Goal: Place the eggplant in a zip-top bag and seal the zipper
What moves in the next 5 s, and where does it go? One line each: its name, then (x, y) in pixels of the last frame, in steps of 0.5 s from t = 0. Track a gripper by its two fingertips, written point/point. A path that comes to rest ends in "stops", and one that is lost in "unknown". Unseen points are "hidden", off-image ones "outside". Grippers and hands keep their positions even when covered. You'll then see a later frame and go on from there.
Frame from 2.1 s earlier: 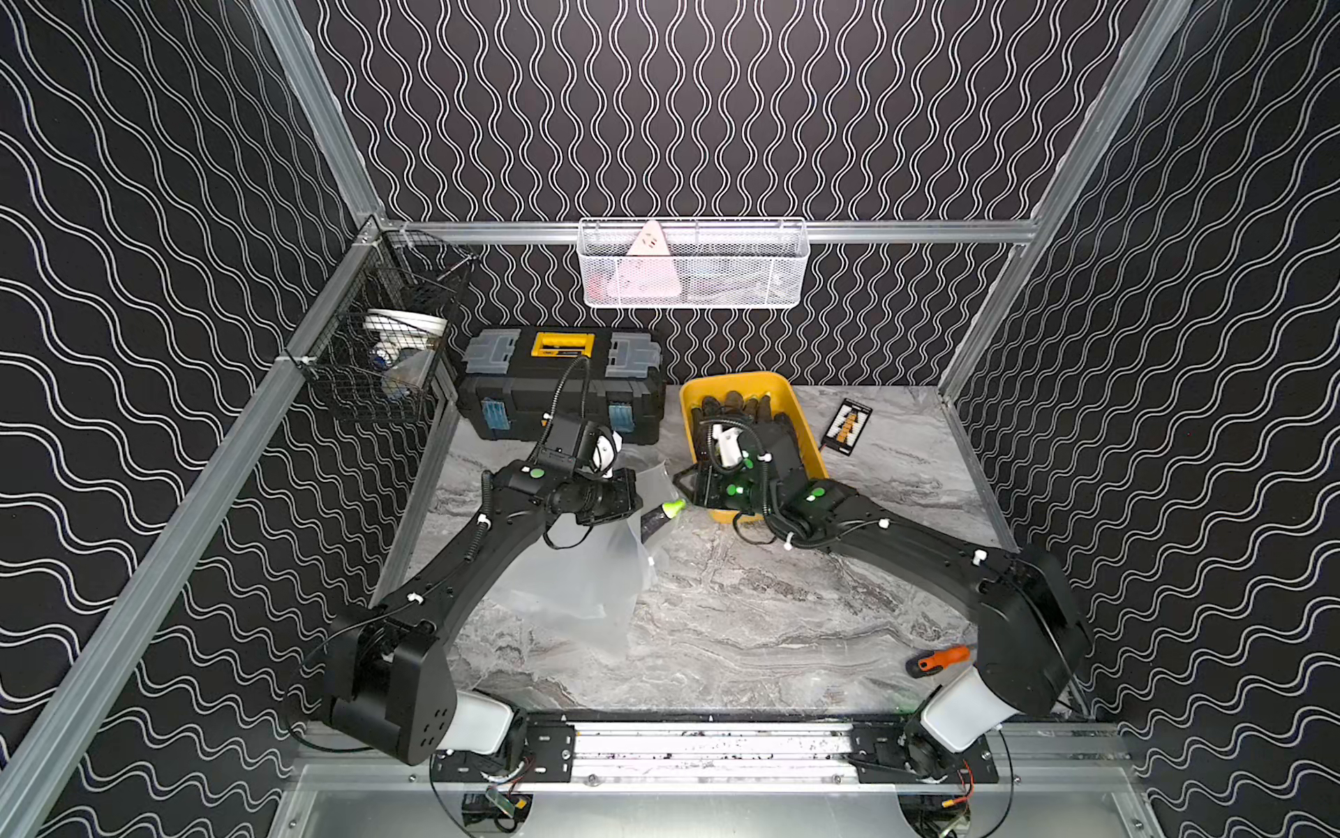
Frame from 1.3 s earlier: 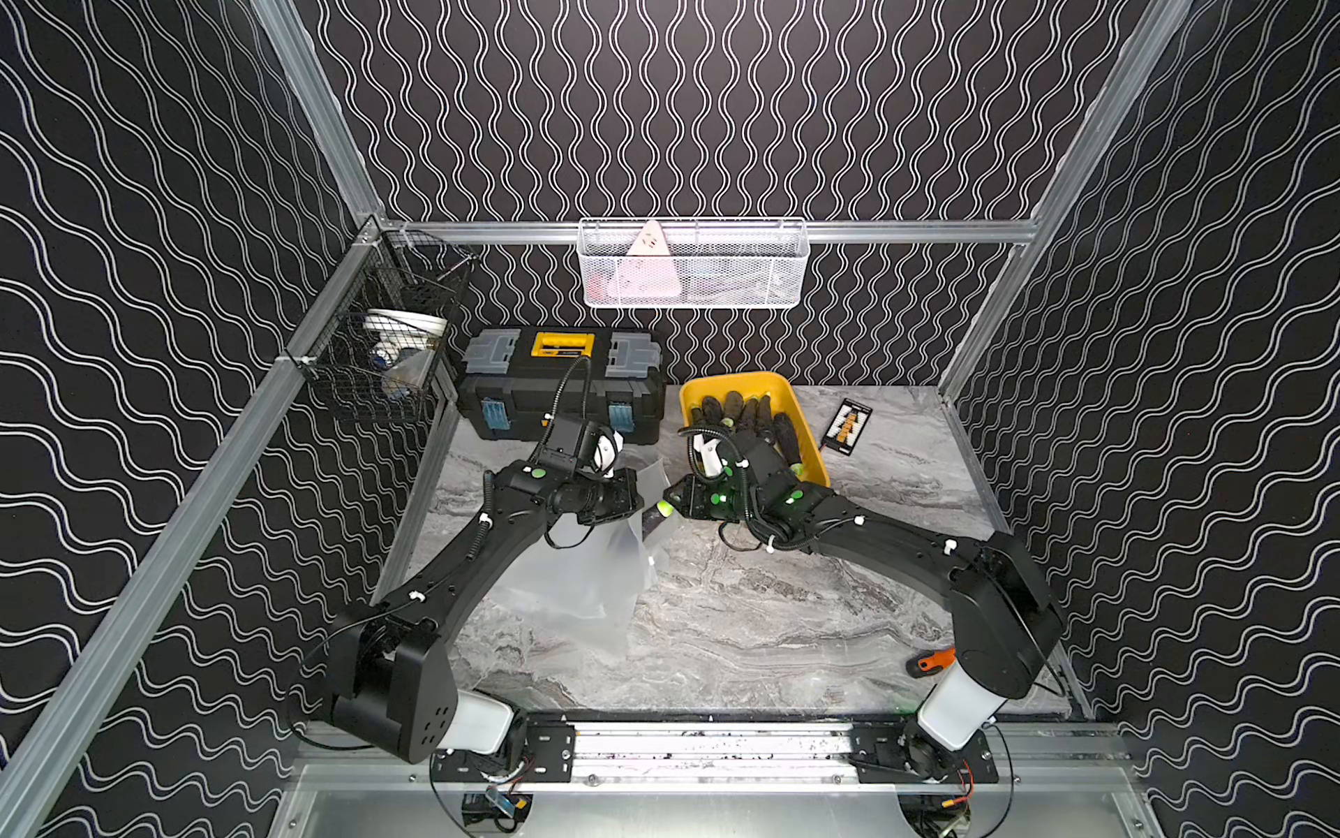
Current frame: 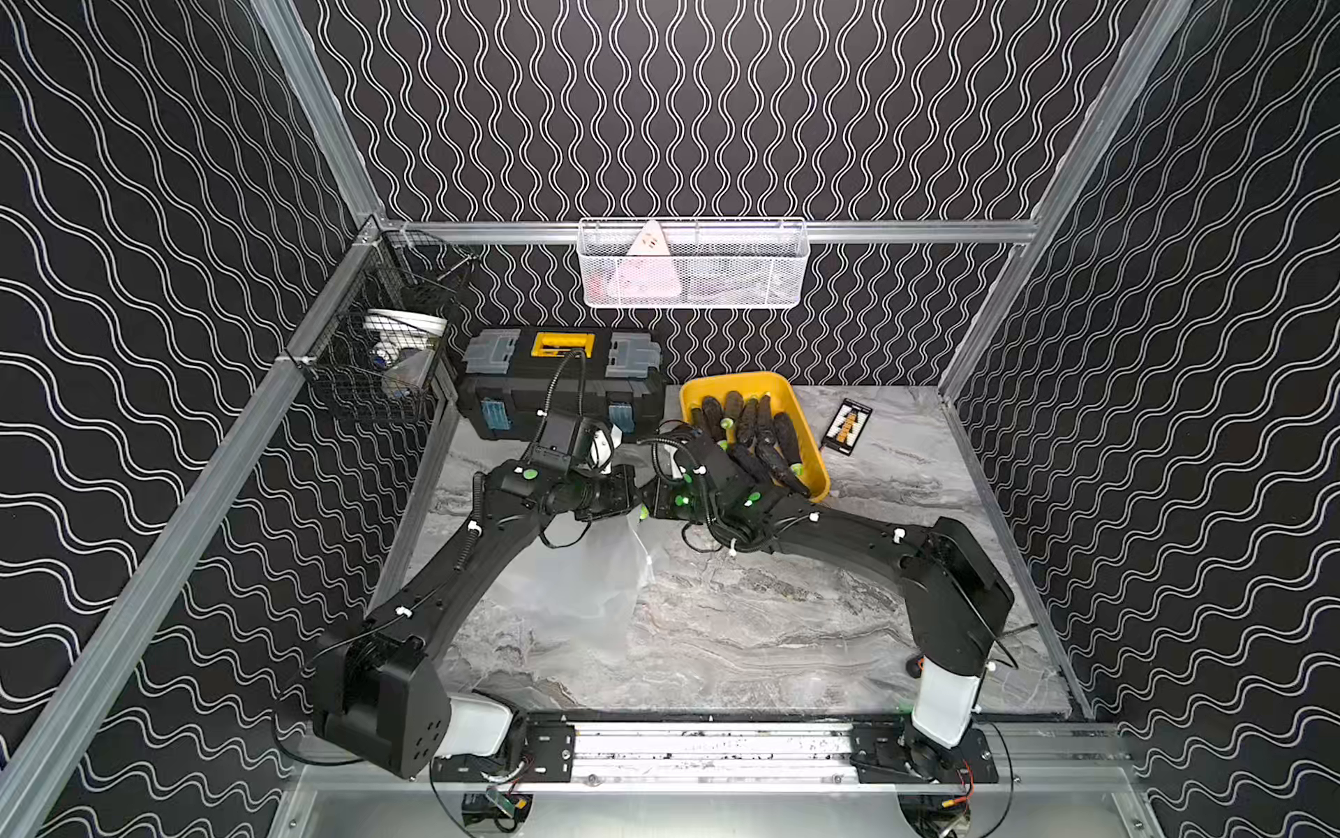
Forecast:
dark eggplant with green stem: hidden hidden (741, 486) (739, 485) (736, 483) (734, 482) (731, 482) (727, 466) (694, 496) (683, 529) (674, 535)
robot's right gripper: (640, 493)/(647, 494) (656, 473)/(680, 476) (752, 453)/(777, 457) (736, 480)/(760, 479) (726, 482)/(746, 480) (726, 475)/(750, 470) (722, 490)/(739, 485) (725, 461)/(742, 457) (679, 509)/(692, 506) (675, 538)/(689, 537) (658, 530)/(684, 528)

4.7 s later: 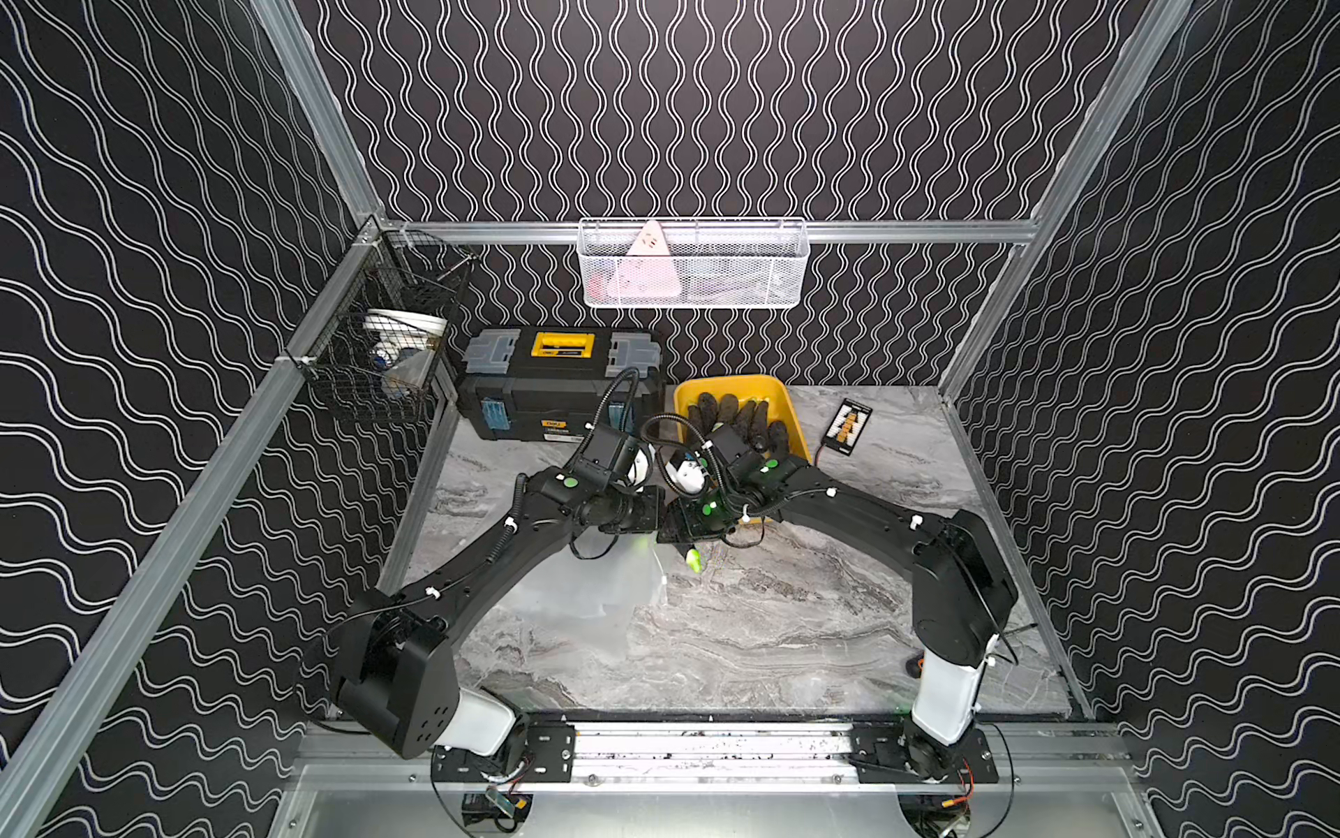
dark eggplant with green stem: (624, 545) (619, 545) (618, 545) (618, 545) (618, 545) (606, 541) (594, 542) stops
dark eggplant with green stem: (672, 530) (676, 539) (675, 534) (673, 530) (659, 513) (619, 521) (592, 531) stops
robot's right gripper: (658, 538)/(677, 536) (675, 523)/(702, 523) (702, 546)/(729, 546) (689, 545)/(702, 547) (675, 522)/(683, 523) (652, 508)/(671, 510) (708, 475)/(731, 480) (714, 485)/(740, 487) (704, 500)/(729, 497) (709, 477)/(727, 474) (710, 489)/(733, 486)

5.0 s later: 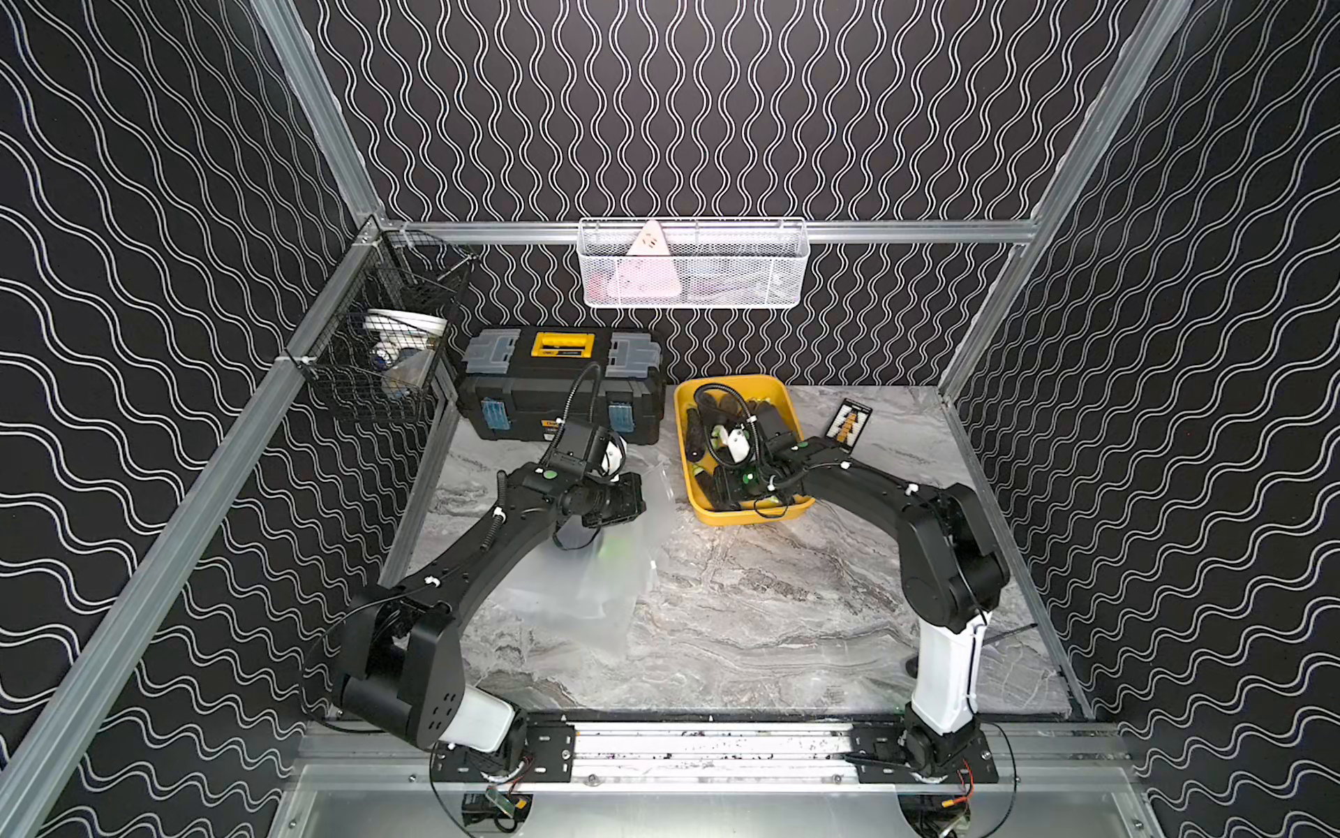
dark eggplant with green stem: (712, 488) (718, 494) (729, 473) (689, 522) (682, 527) (670, 536) (659, 538) (655, 535) (649, 532) (645, 530) (641, 513)
robot's right gripper: (710, 489)/(733, 486) (712, 506)/(728, 502) (716, 474)/(731, 471) (681, 527)/(692, 523) (670, 539)/(682, 538) (658, 539)/(672, 538) (646, 556)/(658, 555) (648, 518)/(670, 520) (687, 536)/(709, 541) (668, 544)/(683, 547) (665, 523)/(676, 526)

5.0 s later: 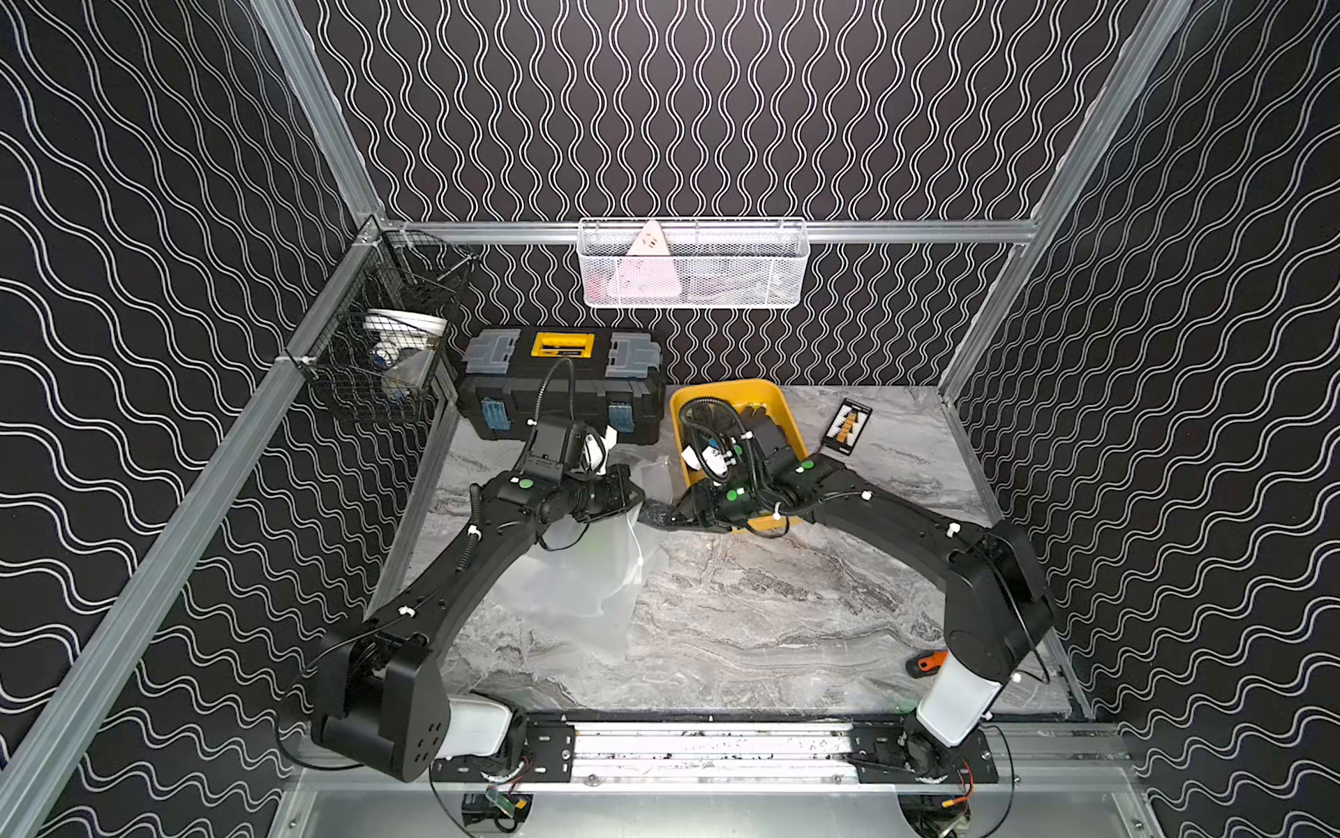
clear zip-top bag: (595, 543) (595, 538) (595, 537) (595, 536) (590, 533) (573, 507) (567, 501) (595, 538) stops
dark eggplant with green stem: (641, 513) (609, 517) (587, 530) (580, 532) (577, 532) (564, 521) (559, 530) (561, 545) stops
robot's left gripper: (644, 497)/(645, 496) (650, 498)/(651, 498) (649, 495)/(649, 494) (642, 492)/(643, 491) (637, 491)/(638, 490) (588, 458)/(588, 457) (588, 459)/(589, 459) (632, 501)/(632, 500) stops
robot's right gripper: (665, 523)/(676, 526) (653, 515)/(666, 516) (651, 506)/(676, 506) (678, 506)/(697, 508) (664, 497)/(670, 498) (618, 464)/(618, 464) (611, 466)/(611, 466) (663, 487)/(669, 490) (714, 468)/(736, 476) (733, 481)/(760, 480) (731, 484)/(753, 481)

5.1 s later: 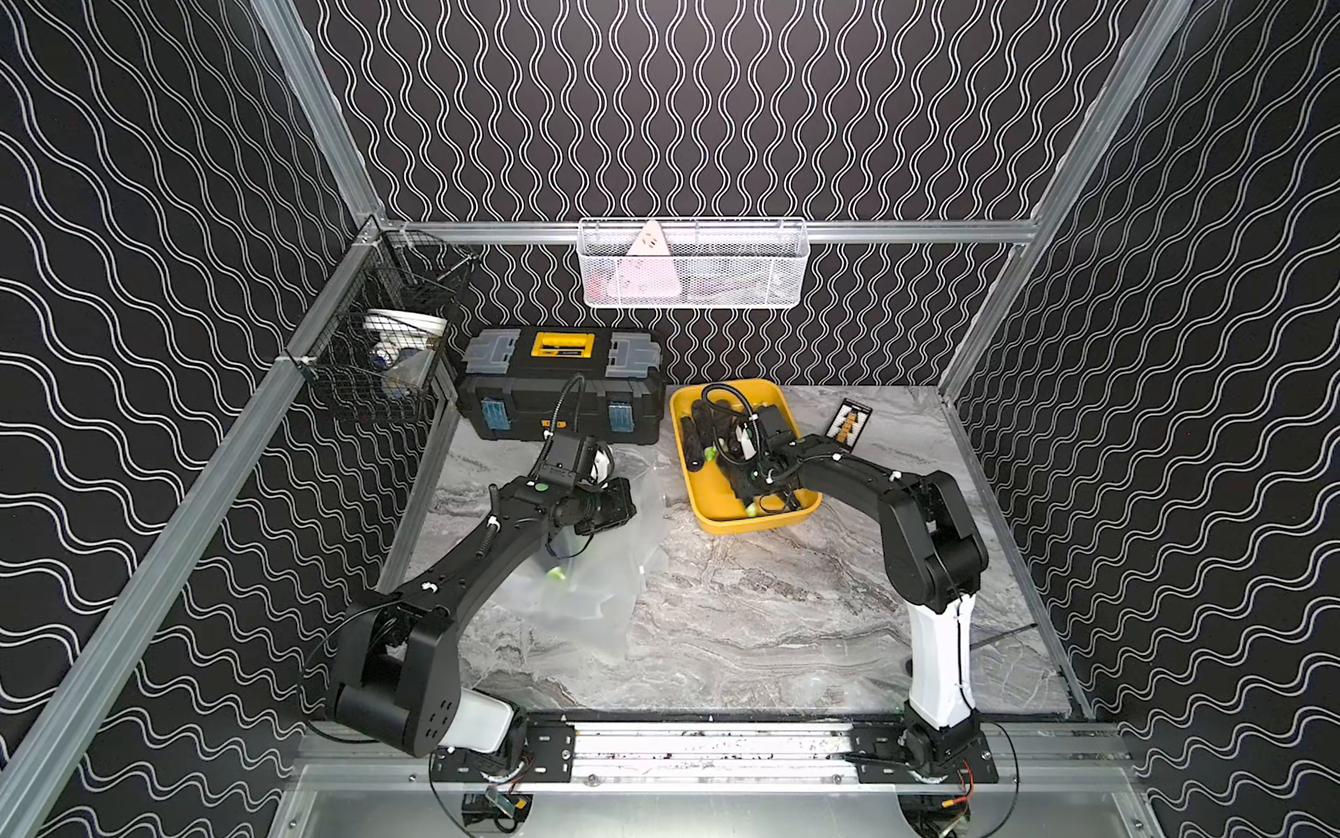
dark eggplant with green stem: (735, 480) (729, 482) (731, 484) (709, 501) (687, 518) (668, 528) (663, 526) (641, 527) (593, 532) stops
robot's right gripper: (732, 485)/(753, 481) (729, 481)/(753, 476) (725, 499)/(743, 495) (726, 469)/(739, 466) (673, 533)/(683, 530) (658, 533)/(669, 532) (658, 529)/(668, 529) (637, 534)/(653, 535) (658, 520)/(680, 523) (660, 518)/(678, 520) (652, 499)/(664, 501)

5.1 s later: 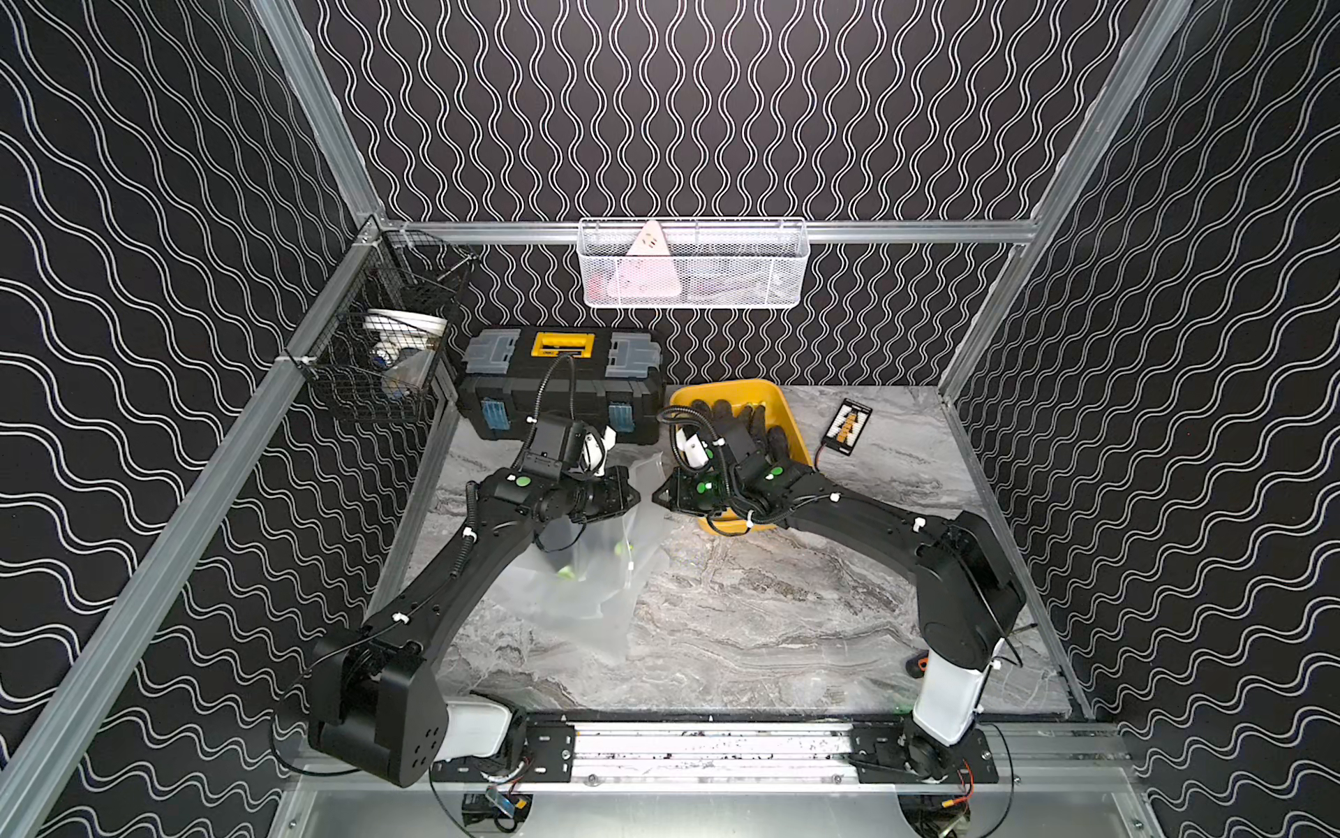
clear zip-top bag: (599, 538) (638, 515) (676, 492) (714, 509) (741, 512) (756, 506) (766, 507) (774, 509) (780, 519) (785, 535) (794, 549)
dark eggplant with green stem: (567, 538) (616, 532) (664, 526) (709, 541) (736, 535) (744, 527) (754, 528) (761, 532) (768, 535) (775, 540) (785, 549)
dark eggplant with green stem: (563, 534) (616, 531) (668, 528) (714, 543) (742, 542) (752, 541) (763, 545) (772, 548) (778, 551) (786, 553) (798, 559)
dark eggplant with green stem: (561, 545) (610, 544) (660, 543) (715, 556) (744, 557) (751, 557) (761, 563) (771, 567) (778, 570) (786, 573) (800, 580)
dark eggplant with green stem: (597, 532) (634, 528) (672, 524) (717, 537) (742, 539) (749, 540) (759, 545) (768, 548) (774, 552) (782, 555) (794, 561)
robot's left gripper: (639, 497)/(640, 497) (624, 475)/(650, 470) (603, 449)/(634, 446) (618, 456)/(645, 457) (660, 489)/(682, 496) (681, 476)/(692, 480) (687, 458)/(703, 464) (703, 457)/(709, 460) (712, 465)/(713, 465) (733, 476)/(734, 477) (740, 492)/(741, 493)
robot's right gripper: (653, 498)/(659, 499) (661, 477)/(662, 478) (703, 434)/(704, 434) (744, 438)/(745, 439) (770, 436)/(770, 436) (773, 433)/(773, 433) (791, 427)/(791, 427) (782, 428)/(782, 428) (769, 406)/(790, 416) (745, 463)/(753, 439) (741, 477)/(744, 449)

